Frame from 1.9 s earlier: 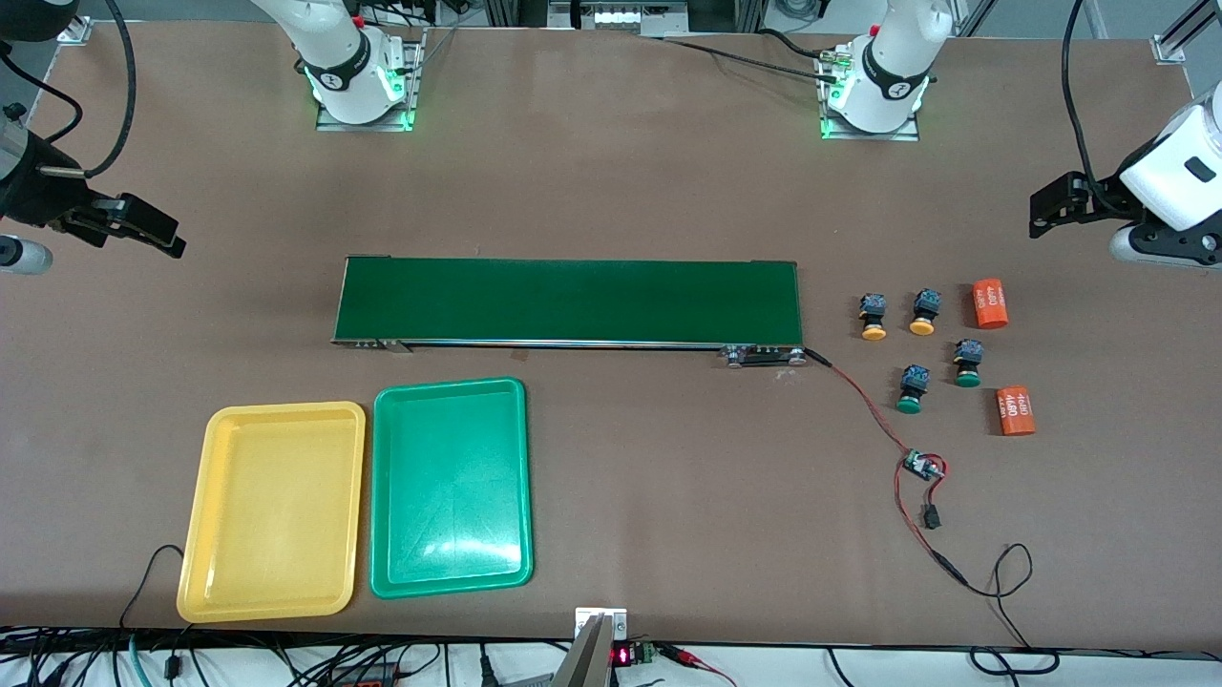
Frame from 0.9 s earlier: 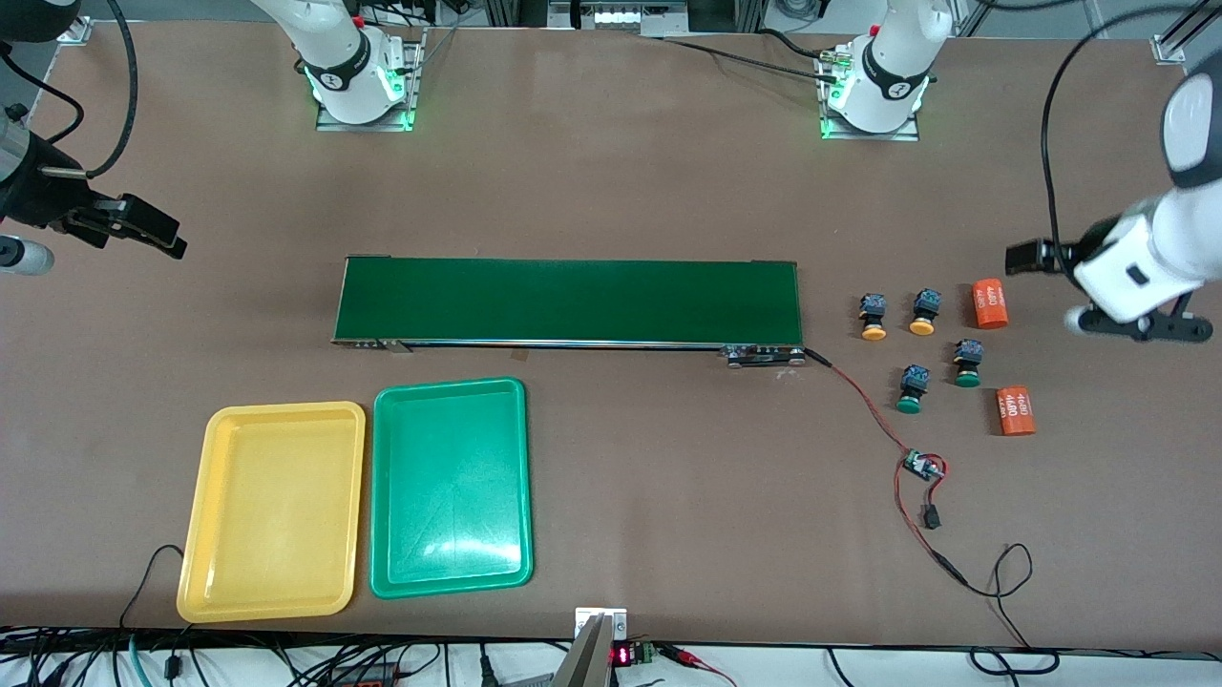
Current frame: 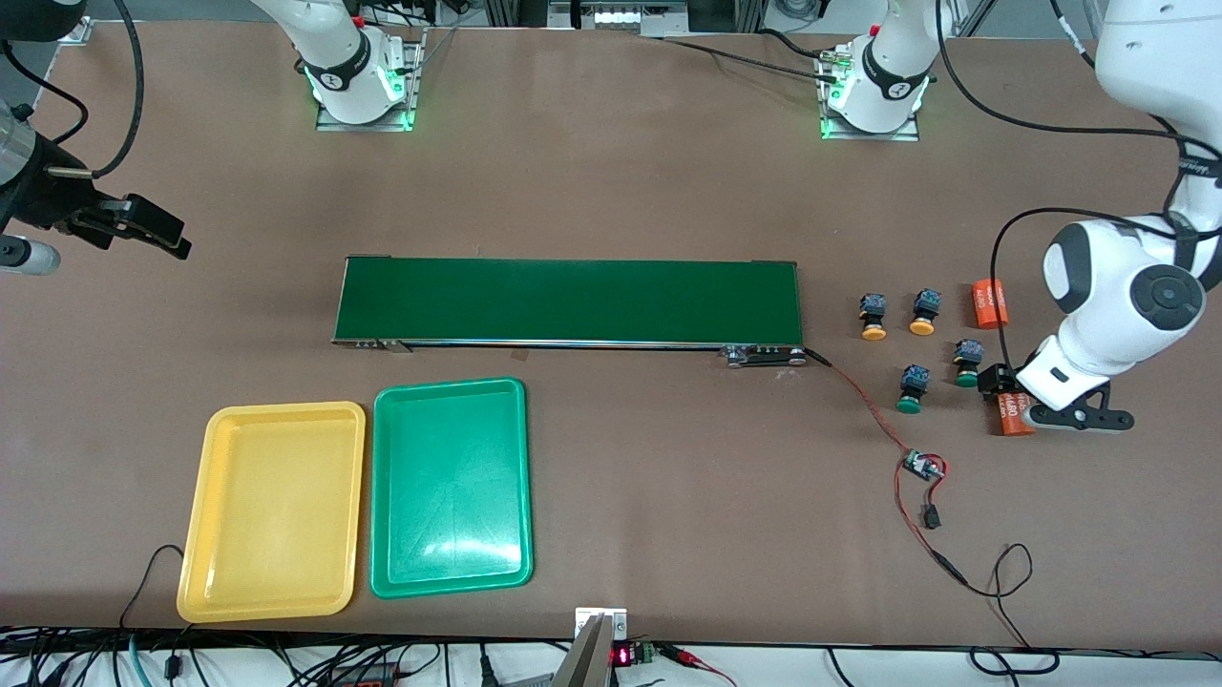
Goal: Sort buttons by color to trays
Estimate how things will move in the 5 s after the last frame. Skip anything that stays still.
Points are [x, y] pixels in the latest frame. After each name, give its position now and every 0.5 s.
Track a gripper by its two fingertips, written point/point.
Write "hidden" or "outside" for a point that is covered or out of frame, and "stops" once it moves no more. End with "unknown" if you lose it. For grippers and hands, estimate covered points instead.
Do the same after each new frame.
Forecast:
orange cylinder: [1016, 410] [1014, 411] [1006, 406] [974, 371] hidden hidden [757, 308] [747, 303] [736, 300] [726, 301] [715, 301]
robot's left gripper: [987, 395]/[1045, 399] [986, 412]/[1038, 417] [994, 415]/[1023, 418] [975, 368]/[1003, 379] [853, 326]/[867, 351] [779, 304]/[781, 332] [759, 294]/[759, 322] [765, 284]/[764, 336] [828, 303]/[849, 358] [855, 339]/[914, 368] [899, 356]/[959, 373]

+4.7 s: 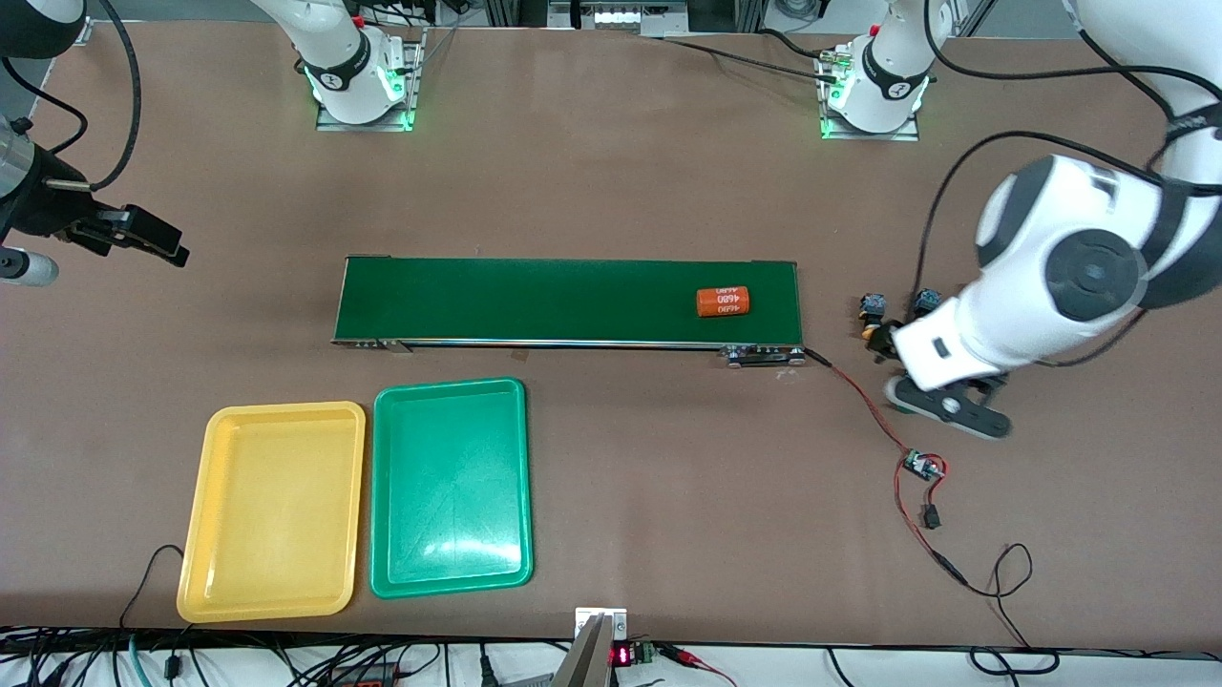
orange cylinder: [722, 302] [711, 301] [700, 300] [688, 300] [677, 300] [664, 300] [652, 300] [641, 300] [628, 300] [616, 300] [603, 300]
green push button: hidden hidden hidden hidden [909, 391] hidden hidden hidden [716, 292] [704, 292] [691, 292]
robot's left gripper: [884, 358]/[948, 382] [887, 356]/[943, 370] [887, 379]/[939, 393] [884, 373]/[926, 384] [896, 381]/[917, 387] [843, 353]/[866, 360] [739, 291]/[761, 292] [714, 280]/[749, 282] [735, 296]/[789, 297] [866, 332]/[924, 338] [950, 360]/[1005, 369]

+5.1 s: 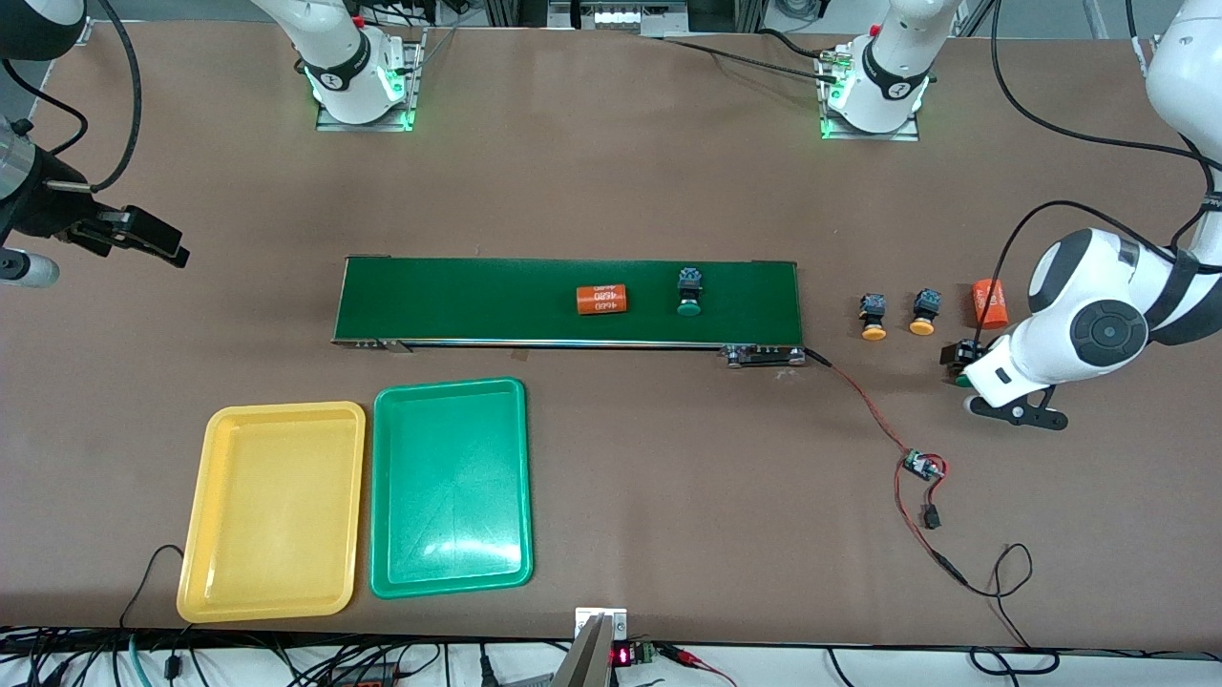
orange cylinder: [601, 300] [589, 300] [578, 300] [566, 300] [553, 299] [542, 298] [531, 298] [519, 298] [507, 298] [495, 298] [484, 298]
green push button: [689, 292] [677, 292] [666, 292] [654, 292] [643, 292] [632, 292] [620, 291] [609, 290] [597, 290] [585, 290] [573, 290]
green push button: [968, 363] [968, 363] [968, 363] hidden hidden hidden hidden hidden hidden [697, 300] [687, 300]
robot's left gripper: [953, 363]/[1007, 373] [940, 356]/[989, 366] [955, 358]/[979, 363] [943, 357]/[965, 362] [875, 331]/[898, 340] [751, 288]/[773, 297] [720, 291]/[744, 297] [732, 299]/[785, 308] [823, 331]/[883, 331] [932, 343]/[994, 350] [995, 327]/[1054, 336]
robot's right gripper: [112, 251]/[182, 261] [112, 251]/[182, 261] [112, 251]/[182, 261] [112, 251]/[182, 261] [112, 251]/[182, 261] [112, 251]/[182, 261] [112, 251]/[182, 261] [116, 253]/[185, 264] [148, 272]/[216, 281] [158, 248]/[226, 257] [234, 215]/[294, 221]

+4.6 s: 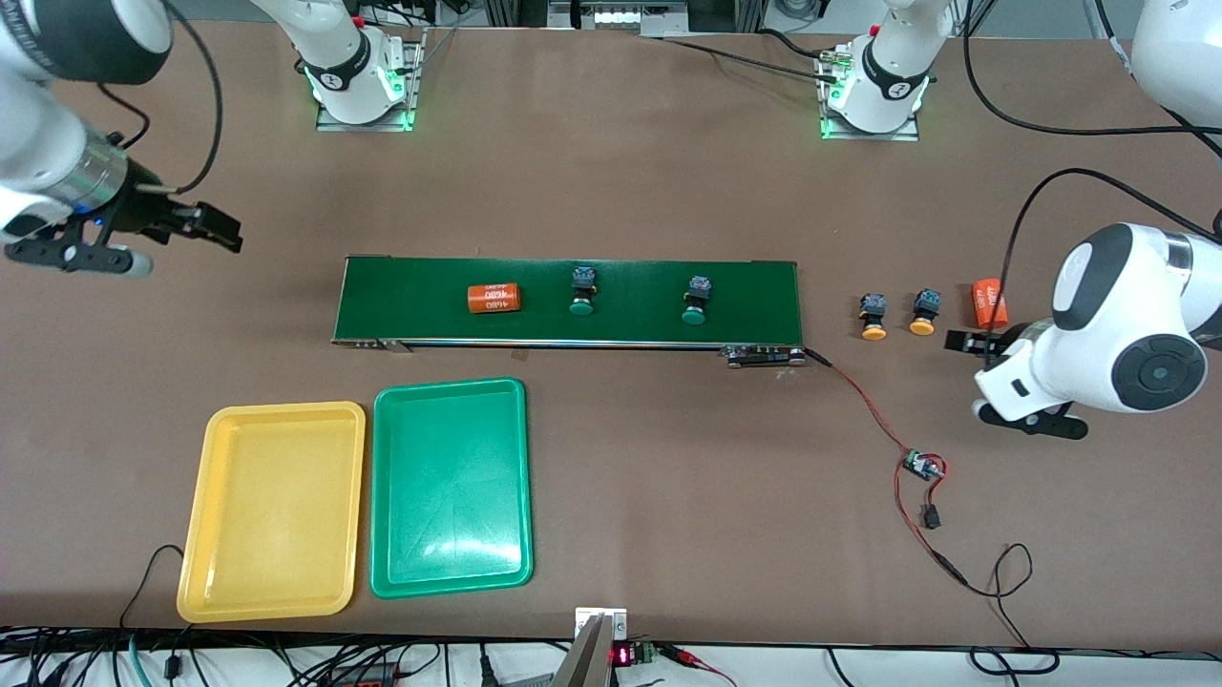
orange cylinder: [493, 298] [482, 298] [469, 298] [458, 298] [447, 298] [435, 298] [423, 298] [412, 298] hidden hidden hidden
orange cylinder: [989, 303] [989, 303] [989, 303] [988, 305] [993, 309] [946, 312] [858, 306] [771, 301] [728, 302] [714, 301] [702, 299]
green push button: [582, 290] [570, 290] [558, 290] [548, 290] [537, 290] [525, 290] [513, 290] [503, 290] hidden hidden hidden
green push button: [697, 300] [684, 300] [672, 300] [660, 300] [650, 300] [639, 300] [627, 300] [614, 300] [603, 300] [591, 299] [579, 298]
robot's left gripper: [955, 340]/[1017, 350] [997, 319]/[1055, 328] [969, 294]/[1020, 301] [959, 296]/[1004, 303] [975, 305]/[1002, 309] [951, 301]/[980, 313] [843, 287]/[861, 310] [752, 290]/[758, 316] [734, 290]/[737, 326] [785, 285]/[807, 334] [871, 309]/[923, 334]
robot's right gripper: [168, 240]/[234, 248] [263, 215]/[323, 222] [389, 231]/[446, 236] [441, 240]/[496, 246] [467, 255]/[521, 264] [471, 267]/[524, 274] [479, 286]/[529, 294] [488, 292]/[522, 298] [483, 304]/[507, 307] [378, 358]/[406, 360] [383, 423]/[409, 422]

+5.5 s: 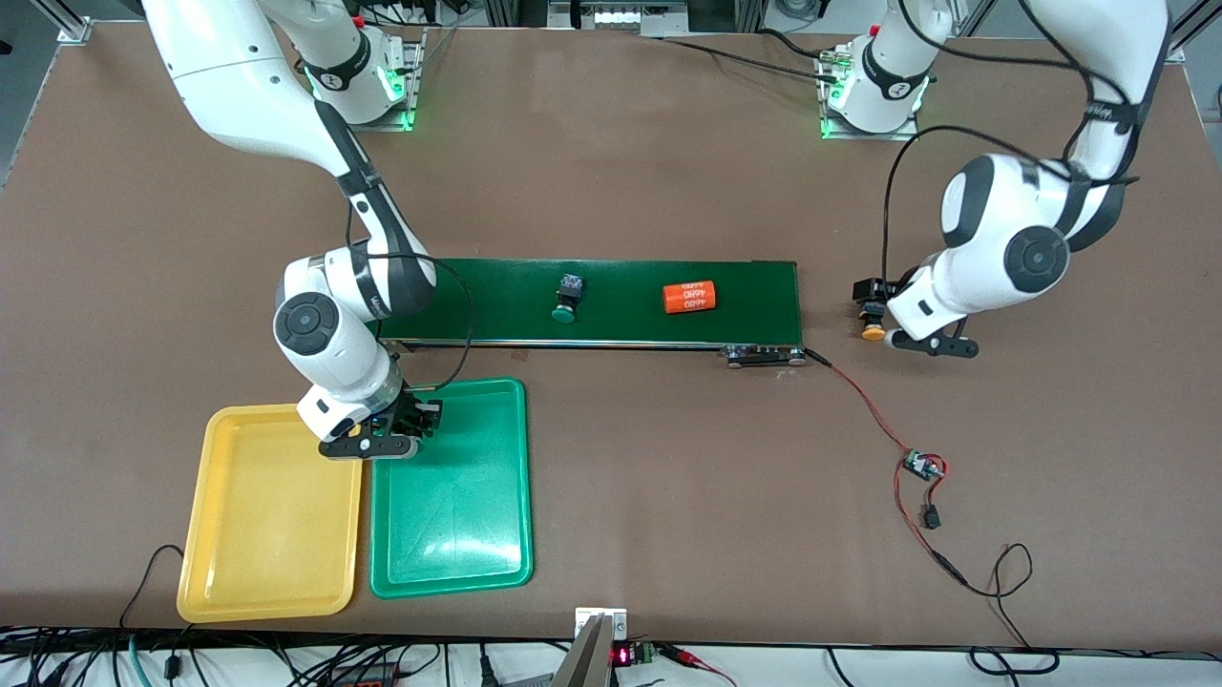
orange cylinder: [689, 298] [678, 298] [666, 298] [654, 297] [643, 296] [631, 296] [619, 296] [607, 296] [595, 296] [583, 296] [571, 296]
green push button: [567, 298] [555, 298] [544, 298] [532, 298] [520, 298] [508, 298] [500, 298] hidden hidden hidden hidden
yellow push button: [873, 317] [873, 317] [873, 317] hidden hidden hidden [744, 299] [733, 296] [721, 296] [709, 296] [697, 296]
robot's left gripper: [860, 299]/[911, 306] [846, 309]/[893, 315] [855, 303]/[892, 310] [861, 305]/[882, 309] [819, 289]/[841, 294] [749, 280]/[770, 285] [737, 279]/[783, 290] [856, 305]/[911, 310] [927, 303]/[977, 316] [911, 300]/[955, 320] [911, 298]/[941, 314]
robot's right gripper: [402, 433]/[427, 433] [403, 438]/[435, 437] [383, 424]/[437, 423] [357, 382]/[415, 383] [416, 311]/[473, 319] [455, 291]/[507, 303] [468, 292]/[516, 306] [479, 297]/[514, 307] [467, 312]/[487, 318] [433, 366]/[456, 367] [450, 424]/[471, 424]

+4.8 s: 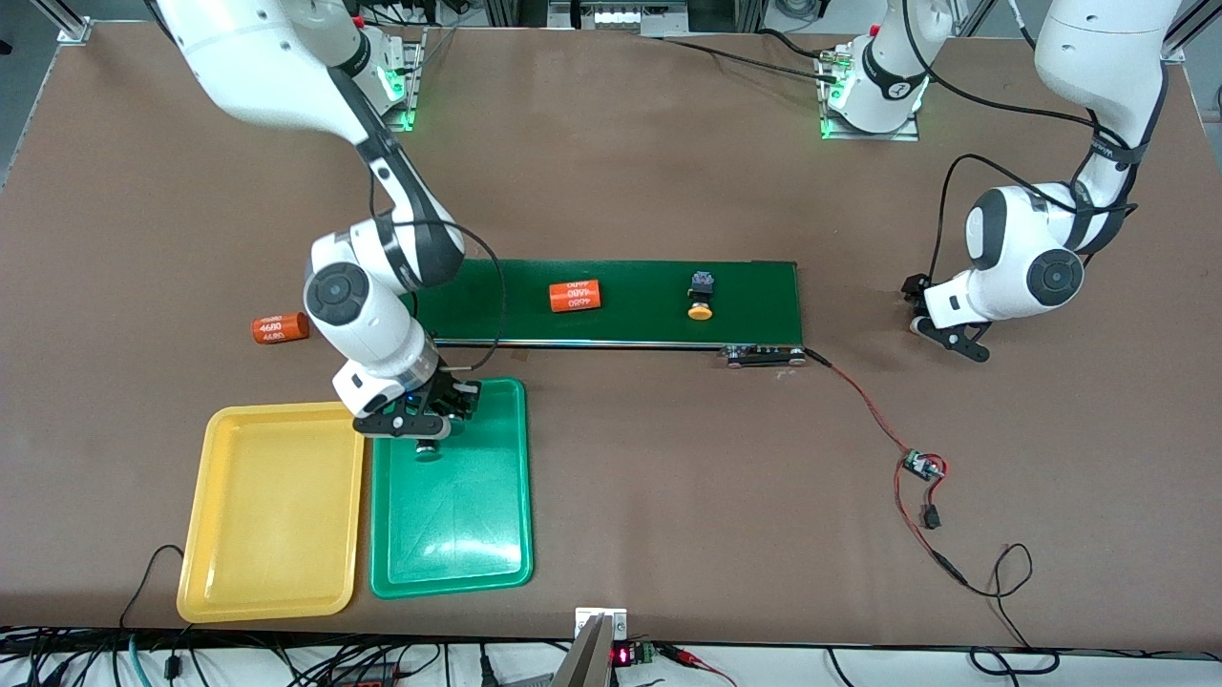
orange cylinder: [575, 296] [562, 296] [552, 296] [541, 296] [531, 296] [520, 296] [508, 294] [498, 294] [488, 294] [476, 294] [468, 294]
yellow push button: [701, 296] [688, 296] [677, 296] [667, 296] [657, 296] [646, 296] [634, 296] [624, 296] [614, 296] [603, 296] [594, 296]
yellow push button: hidden [920, 313] [894, 328] hidden hidden [756, 301] [745, 300] [734, 300] [724, 300] [713, 300] [705, 300]
robot's left gripper: [908, 297]/[947, 316] [916, 294]/[934, 304] [882, 312]/[901, 324] [784, 289]/[805, 297] [755, 282]/[775, 288] [749, 285]/[794, 297] [847, 288]/[907, 297] [972, 251]/[1047, 253] [1001, 236]/[1081, 243] [1020, 222]/[1100, 228] [1021, 222]/[1101, 227]
robot's right gripper: [444, 414]/[466, 415] [454, 431]/[475, 431] [425, 437]/[474, 437] [393, 411]/[448, 412] [356, 345]/[416, 348] [344, 279]/[403, 282] [338, 270]/[397, 274] [345, 269]/[403, 272] [355, 267]/[412, 271] stops

